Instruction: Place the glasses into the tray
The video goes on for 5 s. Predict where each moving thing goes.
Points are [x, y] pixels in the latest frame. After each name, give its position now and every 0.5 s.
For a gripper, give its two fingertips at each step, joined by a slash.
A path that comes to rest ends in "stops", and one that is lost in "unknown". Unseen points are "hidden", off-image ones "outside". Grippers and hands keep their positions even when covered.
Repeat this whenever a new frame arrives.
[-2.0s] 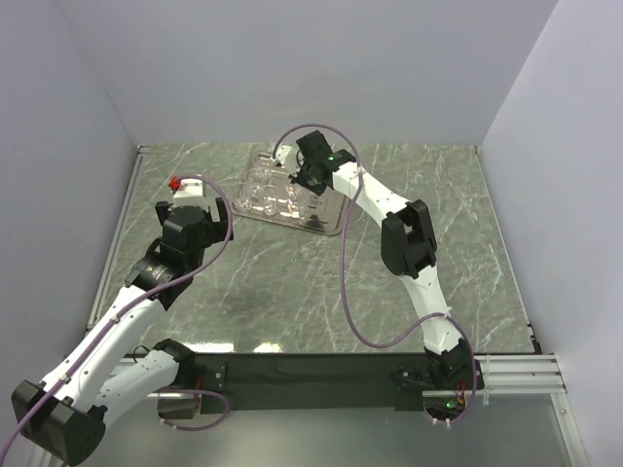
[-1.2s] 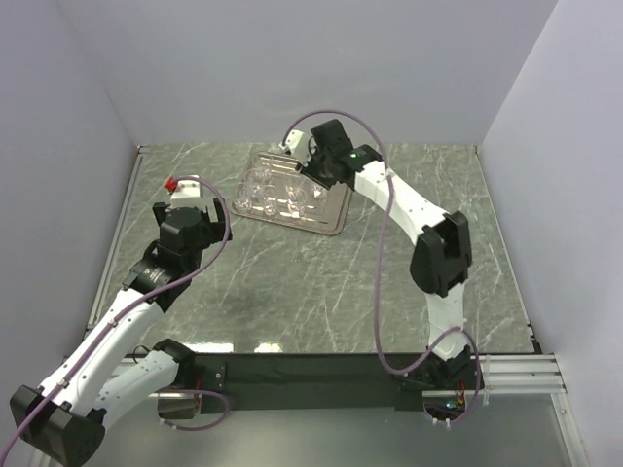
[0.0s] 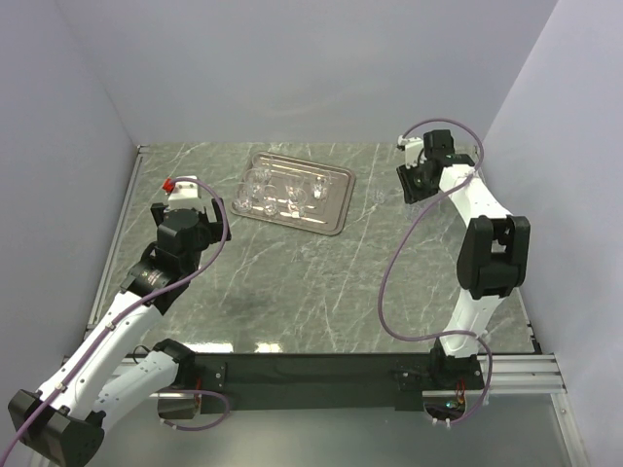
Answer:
clear glass tumbler: [415, 211] [415, 211] [418, 219] [383, 228] [350, 211] [334, 204] stops
robot's right gripper: [406, 201]/[415, 197] [407, 210]/[411, 209] [412, 215]/[412, 215] [377, 228]/[377, 228] [342, 210]/[343, 210] [330, 205]/[330, 205] [329, 203]/[332, 198] [334, 190]/[337, 184] [353, 183]/[361, 174] [379, 172]/[400, 168] [388, 179]/[403, 179]

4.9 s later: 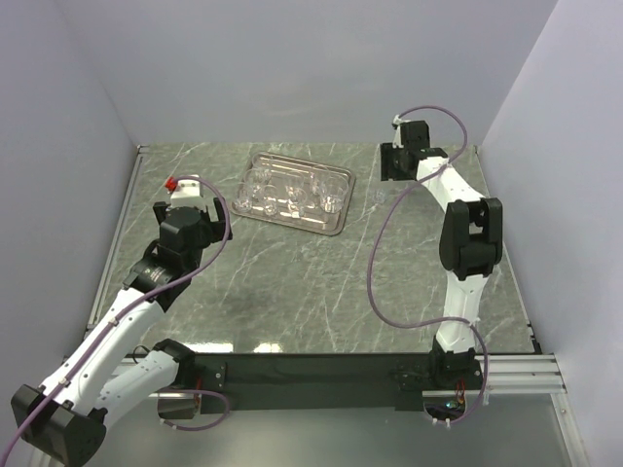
small clear glass: [381, 197] [384, 196] [372, 206] [344, 225] [333, 224] [332, 221] stops
robot's left gripper: [185, 217]/[223, 214] [186, 218]/[224, 214] [186, 218]/[224, 214] [185, 217]/[224, 214] [186, 217]/[224, 214] [186, 217]/[224, 214] [186, 218]/[224, 215] [186, 218]/[224, 215] [185, 219]/[223, 216] [178, 221]/[214, 215] [164, 223]/[199, 213]
robot's right gripper: [383, 177]/[401, 176] [393, 187]/[394, 187] [383, 195]/[383, 195] [349, 213]/[349, 213] [339, 214]/[339, 214] [338, 208]/[338, 208] [334, 210]/[338, 206] [340, 213]/[350, 203] [405, 193]/[421, 184] [446, 219]/[476, 223] [463, 217]/[499, 229]

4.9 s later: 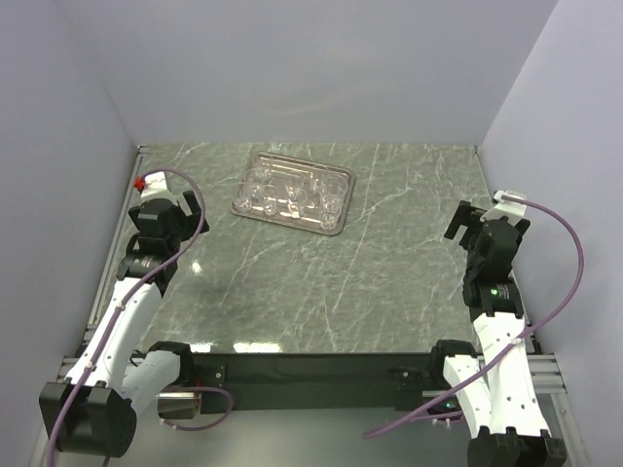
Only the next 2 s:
robot's right gripper: [461, 216]/[498, 228] [474, 217]/[509, 233] [482, 220]/[516, 237] [484, 221]/[519, 239] [487, 221]/[522, 240]

